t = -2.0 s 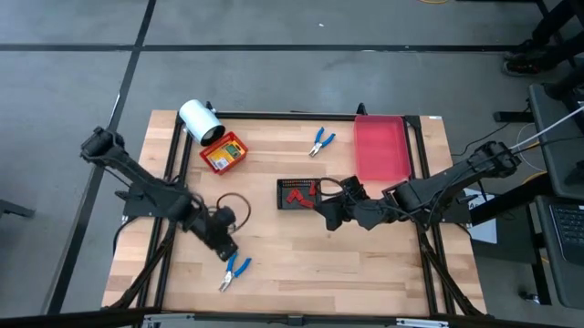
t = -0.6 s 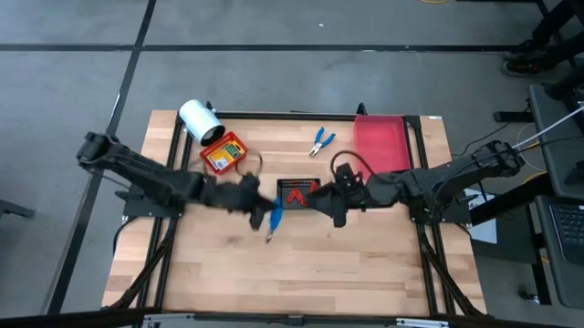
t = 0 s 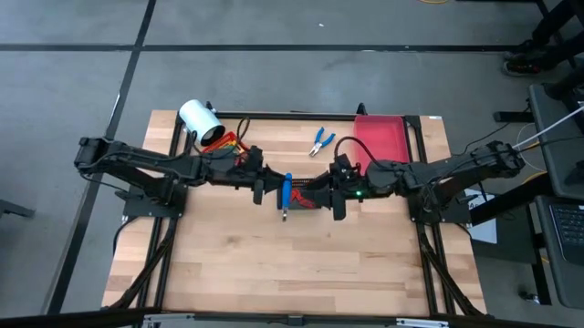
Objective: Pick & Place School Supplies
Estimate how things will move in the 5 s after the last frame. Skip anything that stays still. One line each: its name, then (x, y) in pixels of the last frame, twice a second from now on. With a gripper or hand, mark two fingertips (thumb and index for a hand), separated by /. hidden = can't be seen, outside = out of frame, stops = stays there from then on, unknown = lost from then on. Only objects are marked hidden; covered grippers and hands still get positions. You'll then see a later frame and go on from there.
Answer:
blue-handled pliers: (286, 195) (298, 197) (304, 195) (304, 188) (340, 170) (376, 152) (371, 155) stops
robot's left gripper: (290, 181)/(290, 182) (302, 183)/(302, 184) (308, 181)/(308, 182) (281, 140)/(281, 148) (251, 160)/(254, 166) (263, 166)/(267, 173) (263, 166)/(267, 173) (256, 157)/(261, 163) (257, 163)/(262, 170) (256, 162)/(261, 169) (258, 169)/(262, 176)
robot's right gripper: (300, 194)/(301, 187) (295, 190)/(297, 183) (296, 190)/(296, 189) (296, 185)/(296, 183) (358, 142)/(360, 142) (373, 135)/(375, 134) (365, 134)/(372, 134) (339, 144)/(343, 143) (323, 141)/(323, 136) (325, 145)/(323, 140) (328, 144)/(326, 140)

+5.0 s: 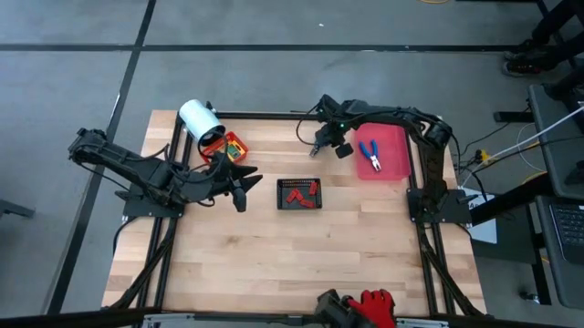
blue-handled pliers: (320, 142) (320, 142) (320, 142) (321, 141) (320, 141) (319, 135) (333, 108) (360, 131) (376, 145) (371, 152) (362, 157)
red-gloved hand: (349, 301)/(366, 292) (349, 297)/(367, 288) (347, 298)/(364, 290) (347, 298)/(364, 293) (356, 306)/(370, 299) (354, 314)/(365, 308) (349, 325)/(359, 319) outside outside outside outside
robot's left gripper: (258, 169)/(262, 176) (259, 172)/(264, 178) (259, 173)/(264, 179) (259, 172)/(263, 178) (259, 172)/(263, 178) (259, 172)/(263, 178) (259, 172)/(263, 179) (258, 173)/(263, 181) (258, 176)/(262, 183) (257, 181)/(261, 188) (253, 181)/(257, 192)
robot's right gripper: (328, 144)/(326, 140) (329, 141)/(327, 137) (327, 145)/(325, 141) (328, 146)/(326, 142) (326, 147)/(325, 144) (318, 144)/(317, 142) (325, 109)/(327, 107) (356, 132)/(358, 131) (377, 147)/(379, 147) (375, 148)/(378, 148) (368, 143)/(376, 142)

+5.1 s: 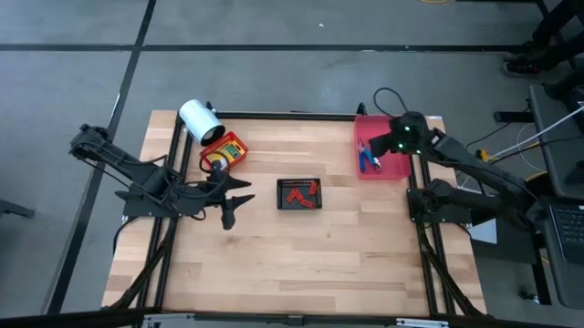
robot's left gripper: (252, 184)/(255, 194) (243, 198)/(245, 204) (241, 183)/(241, 189) stops
robot's right gripper: (368, 141)/(376, 139) (381, 137)/(386, 134) (386, 140)/(389, 137) (384, 143)/(386, 141) (388, 155)/(391, 151) (387, 186)/(387, 179) (367, 179)/(366, 170) (369, 178)/(370, 168) (371, 186)/(372, 176) stops

